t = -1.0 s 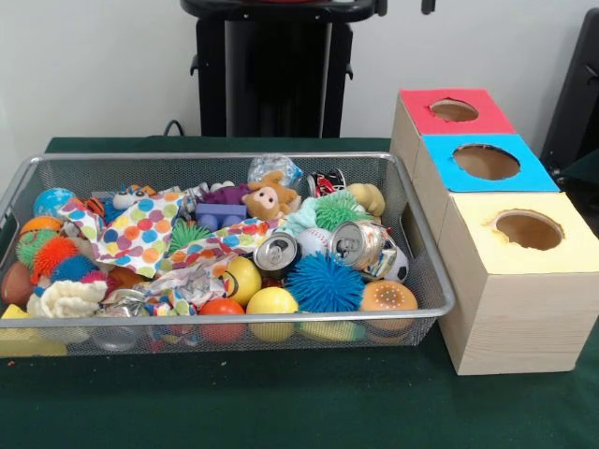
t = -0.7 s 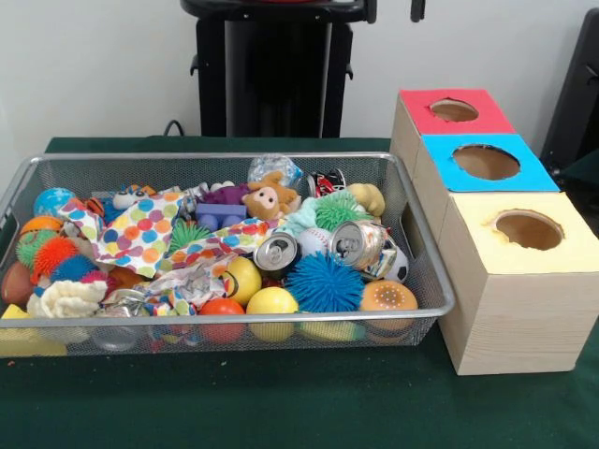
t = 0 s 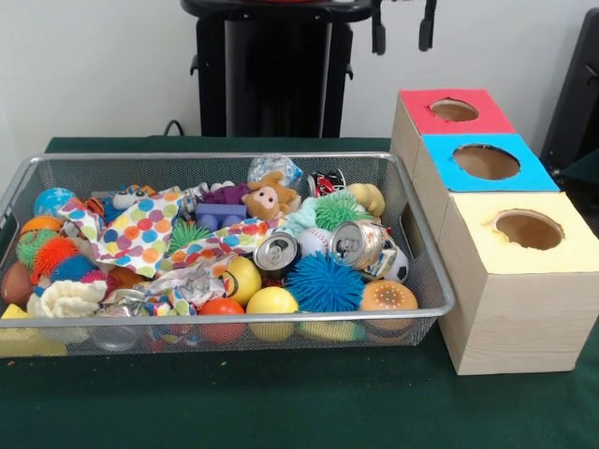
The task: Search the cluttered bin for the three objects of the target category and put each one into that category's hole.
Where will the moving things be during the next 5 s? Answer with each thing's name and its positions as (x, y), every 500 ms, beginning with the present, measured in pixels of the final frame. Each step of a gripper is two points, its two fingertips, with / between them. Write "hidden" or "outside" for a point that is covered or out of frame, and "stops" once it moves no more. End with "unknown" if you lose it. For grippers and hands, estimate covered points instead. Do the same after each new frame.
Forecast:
gripper: (416, 53)/(382, 57) (413, 90)/(379, 95) (424, 98)/(392, 104) (419, 94)/(389, 101) (408, 96)/(377, 104) (395, 104)/(366, 113) (384, 121)/(355, 131) (373, 141)/(345, 151) (374, 170)/(345, 181) (372, 158)/(344, 171) (359, 93)/(331, 108)

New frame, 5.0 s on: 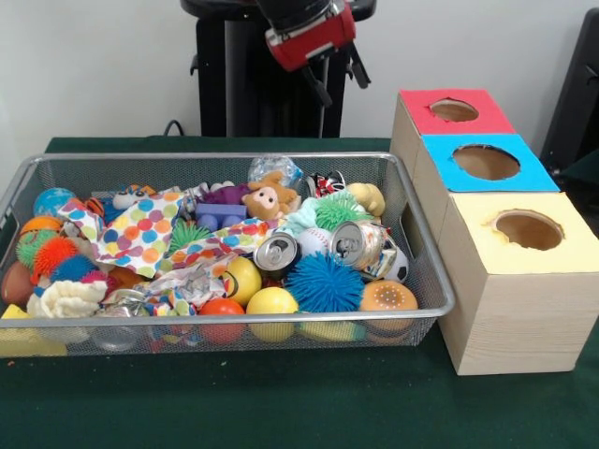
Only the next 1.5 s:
gripper: (359, 94)/(331, 108) (363, 77)/(335, 92) (372, 79)/(345, 95) (360, 85)/(334, 101)

